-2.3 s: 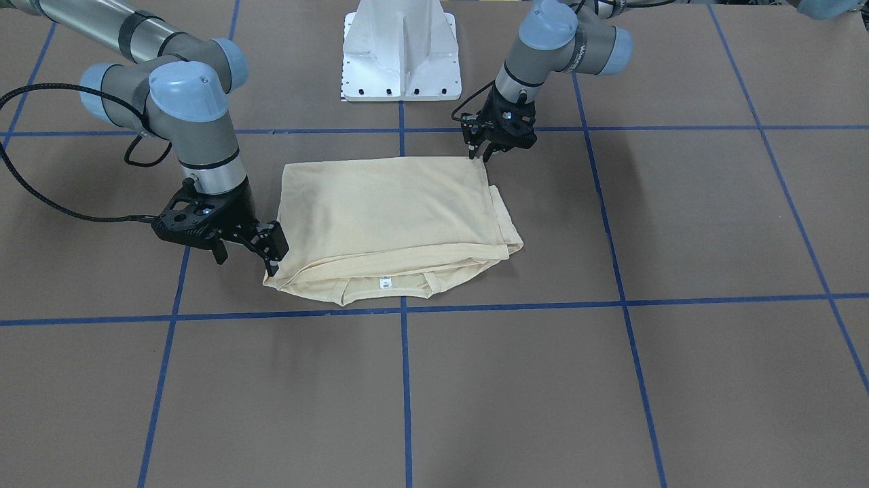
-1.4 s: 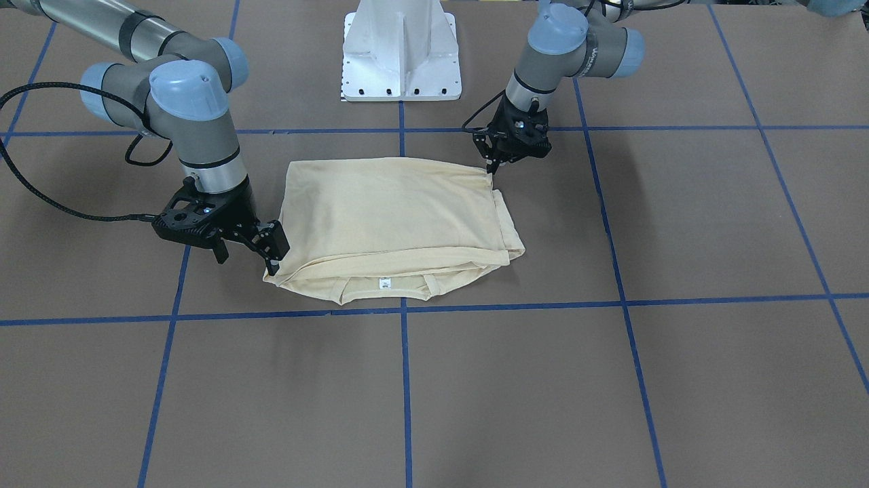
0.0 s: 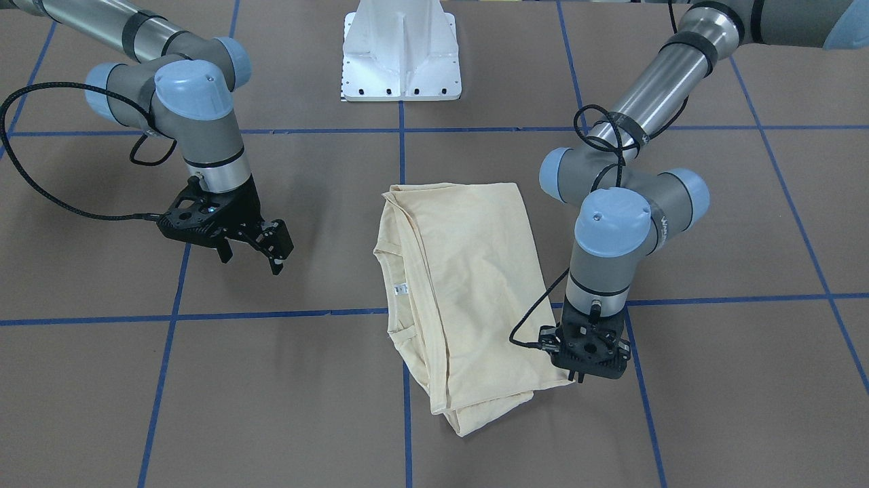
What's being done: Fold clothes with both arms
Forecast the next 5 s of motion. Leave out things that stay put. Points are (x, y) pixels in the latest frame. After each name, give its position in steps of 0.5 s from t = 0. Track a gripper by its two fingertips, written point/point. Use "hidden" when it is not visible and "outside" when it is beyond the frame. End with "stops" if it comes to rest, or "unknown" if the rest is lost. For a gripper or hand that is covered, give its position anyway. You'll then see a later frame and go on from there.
cream T-shirt: (468, 301) (468, 301) (468, 301) (468, 301) (468, 301) (468, 301) (468, 301) (462, 296) (448, 286) (434, 275) (426, 270)
robot's left gripper: (577, 376)/(573, 375) (598, 371)/(556, 355) (607, 357)/(556, 335) stops
robot's right gripper: (276, 272)/(230, 261) (303, 273)/(257, 262) (370, 277)/(325, 265) (394, 271)/(357, 259) (383, 263)/(366, 257) (385, 258)/(368, 253) (385, 253)/(374, 249) (365, 233)/(364, 233) (349, 201)/(342, 199) (385, 191)/(347, 187) (403, 182)/(355, 183)

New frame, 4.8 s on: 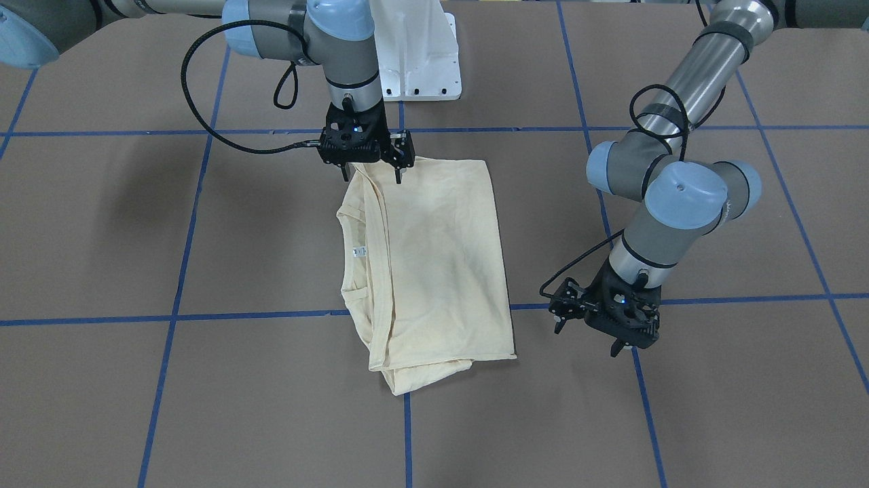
robot's left gripper: (610, 352)/(559, 331) (610, 352)/(559, 330) (609, 351)/(559, 330) (609, 351)/(558, 330) (608, 351)/(558, 330) (608, 351)/(557, 329) (604, 348)/(553, 325) (591, 333)/(542, 309) (553, 259)/(508, 236) (535, 186)/(493, 171) (512, 169)/(471, 163)
robot's right gripper: (397, 182)/(350, 179) (403, 187)/(354, 190) (401, 183)/(354, 189) (399, 187)/(357, 199) (385, 185)/(346, 198) (376, 186)/(337, 200) (342, 198)/(300, 211) (295, 180)/(247, 192) (303, 184)/(250, 192) (313, 182)/(260, 188) (313, 183)/(260, 188)

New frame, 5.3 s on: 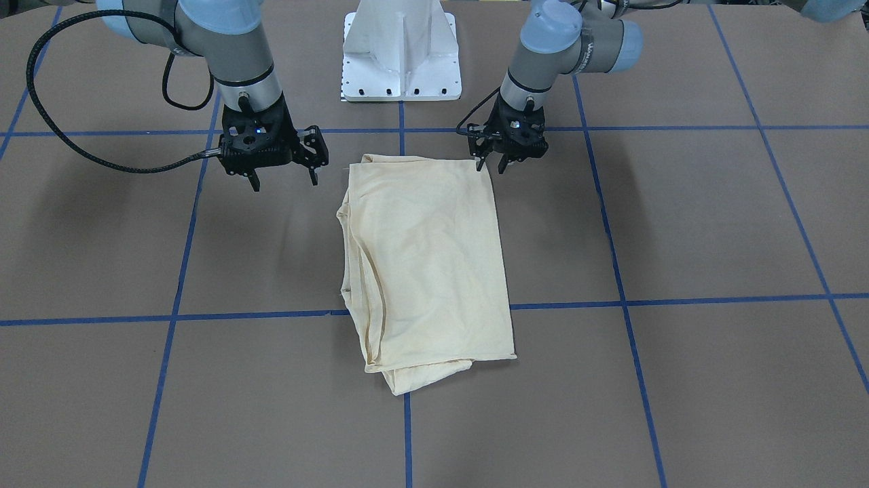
robot's left gripper: (502, 172)/(476, 169) (493, 175)/(475, 173) (492, 174)/(474, 172) (491, 174)/(474, 173) (486, 172)/(476, 172) stops
robot's right gripper: (313, 183)/(260, 188) (314, 183)/(261, 188) (314, 183)/(262, 188) (314, 183)/(262, 188) (315, 182)/(262, 188) (314, 182)/(262, 188) (319, 181)/(267, 186) (350, 202)/(303, 205) (358, 210)/(326, 212) (359, 210)/(332, 212) (359, 209)/(337, 210)

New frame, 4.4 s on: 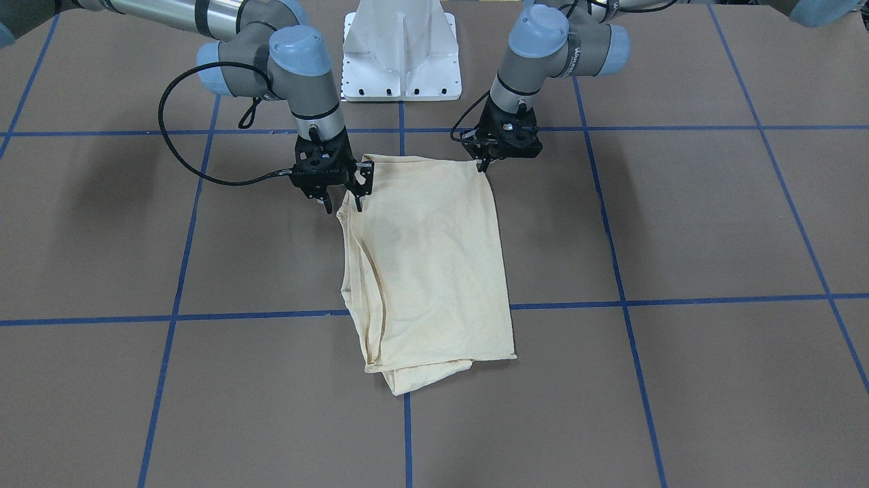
cream T-shirt: (426, 270) (427, 269) (427, 269) (426, 262) (418, 239) (411, 217) (406, 207) (406, 229) (406, 246) (405, 263) (405, 279)
robot's left gripper: (481, 171)/(480, 171) (481, 171)/(480, 171) (481, 171)/(481, 171) (480, 170)/(480, 170) (474, 160)/(473, 160) (459, 105)/(458, 105) (458, 99)/(457, 99) (463, 153)/(463, 153) (470, 206)/(469, 206) (486, 257)/(485, 257) (500, 275)/(491, 274)
robot's right gripper: (359, 210)/(331, 212) (358, 209)/(334, 211) (354, 209)/(348, 209) (354, 205)/(353, 205) (355, 195)/(353, 195) (346, 139)/(345, 139) (341, 140)/(340, 140) (339, 189)/(337, 189) (346, 231)/(345, 231) (349, 285)/(347, 285) (338, 301)/(334, 301)

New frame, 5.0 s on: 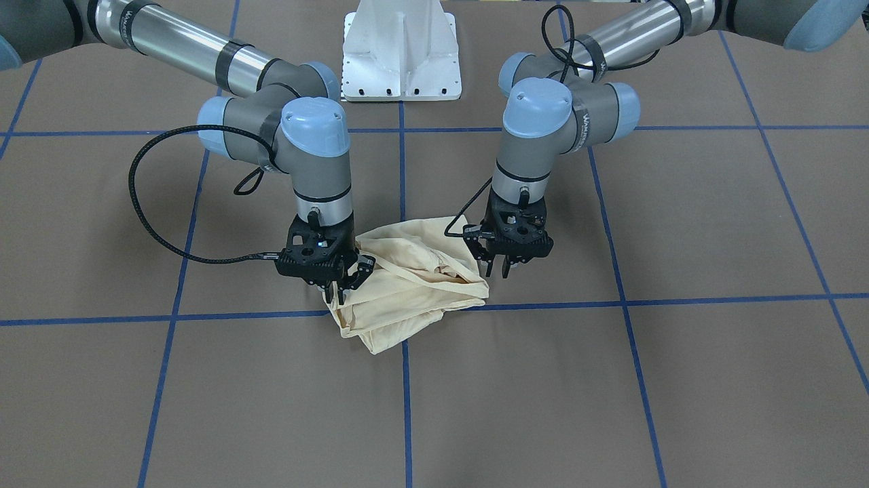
robot's left gripper: (502, 276)/(491, 275) (560, 287)/(511, 272) (573, 289)/(524, 273) stops
robot's right gripper: (340, 301)/(333, 301) (380, 267)/(335, 262) (407, 223)/(359, 228) (393, 223)/(357, 242) (385, 222)/(360, 242) (379, 237)/(368, 245) (386, 250)/(372, 261) (393, 242)/(376, 256) (390, 241)/(374, 254) (382, 250)/(382, 251) (373, 280)/(372, 280)

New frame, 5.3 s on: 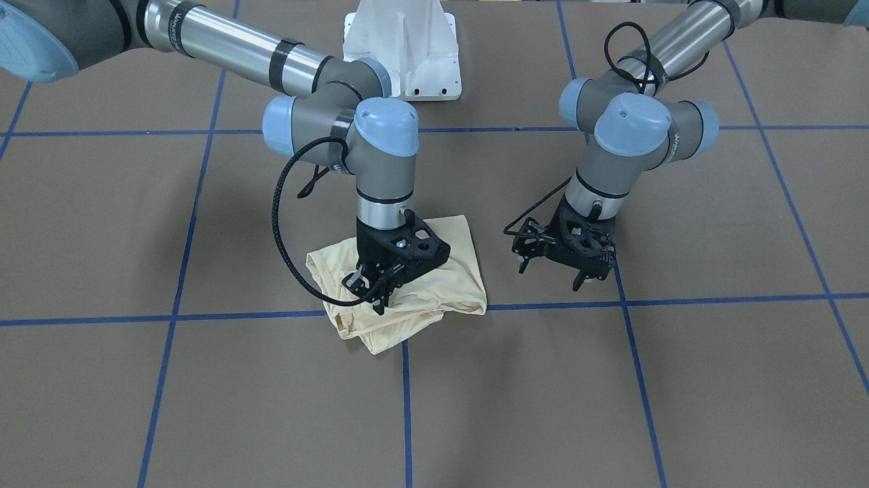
robot's left gripper: (572, 288)/(524, 272) (569, 283)/(521, 266) (567, 279)/(519, 261) (605, 263)/(554, 244) (730, 259)/(669, 236) (858, 234)/(791, 213) outside/(852, 204) outside outside outside/(867, 150) outside/(865, 144)
robot's right gripper: (380, 311)/(379, 311) (387, 330)/(371, 338) (404, 313)/(350, 330) (294, 285)/(233, 294) (119, 271)/(50, 284) outside outside outside stops

